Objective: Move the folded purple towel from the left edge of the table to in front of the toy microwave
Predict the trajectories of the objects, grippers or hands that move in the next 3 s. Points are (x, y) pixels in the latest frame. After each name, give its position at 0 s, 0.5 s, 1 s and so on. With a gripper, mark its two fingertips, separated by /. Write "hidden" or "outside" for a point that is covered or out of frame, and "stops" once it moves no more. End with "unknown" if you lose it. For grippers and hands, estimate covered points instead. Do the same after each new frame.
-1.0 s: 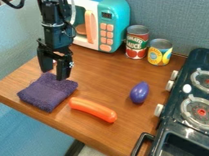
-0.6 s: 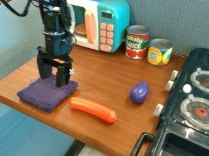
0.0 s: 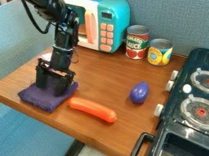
folded purple towel: (48, 92) (52, 91) (70, 81) (88, 71) (91, 69) (89, 70) (88, 70)
black robot gripper: (41, 87)/(58, 95) (44, 85)/(61, 93) (62, 77)/(78, 83) (80, 69)/(94, 72) (77, 65)/(92, 69) (69, 62)/(85, 67) (64, 61)/(81, 65)

